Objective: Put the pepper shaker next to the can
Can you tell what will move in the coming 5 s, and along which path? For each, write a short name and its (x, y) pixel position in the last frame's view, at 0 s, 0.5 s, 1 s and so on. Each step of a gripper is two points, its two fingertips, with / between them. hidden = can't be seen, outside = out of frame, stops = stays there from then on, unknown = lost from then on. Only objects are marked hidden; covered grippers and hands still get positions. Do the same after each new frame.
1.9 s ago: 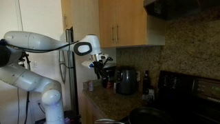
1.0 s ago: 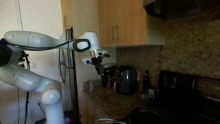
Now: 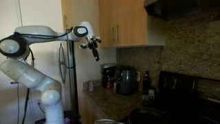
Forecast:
gripper: (98, 61)/(99, 60) (106, 77)/(106, 75) (107, 78)/(107, 76) (116, 87)/(117, 85) (126, 88)/(129, 85) (128, 90)/(132, 87) (136, 90)/(142, 86) (138, 89)/(144, 86) (140, 90)/(147, 87) (142, 93)/(150, 90) (143, 94)/(151, 91)

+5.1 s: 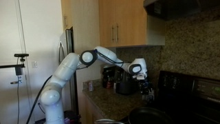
pepper shaker: (145, 99) (145, 98) (141, 96) (131, 95) (120, 96) (115, 93) (104, 88) (99, 87) (91, 85) (91, 86) (93, 88)
gripper: (143, 95)/(150, 92) (145, 95)/(150, 93) (141, 93)/(145, 91) (130, 93)/(132, 91) (121, 94)/(124, 91) (116, 90)/(117, 87) (106, 83)/(106, 81) (100, 82)/(100, 81) (92, 80)/(90, 78) (92, 81)/(91, 79) (94, 83)/(92, 81)

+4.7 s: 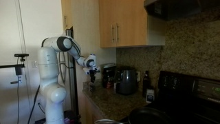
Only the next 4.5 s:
pepper shaker: (92, 87) (94, 88) (94, 88) (95, 86) (95, 84) (95, 83) (94, 86) (93, 89) stops
gripper: (93, 82)/(92, 80) (95, 83)/(93, 81) (95, 83)/(93, 82) (95, 83)/(93, 82) (96, 79)/(94, 78) (96, 78)/(94, 76) (96, 81)/(94, 80) (94, 85)/(92, 83) stops

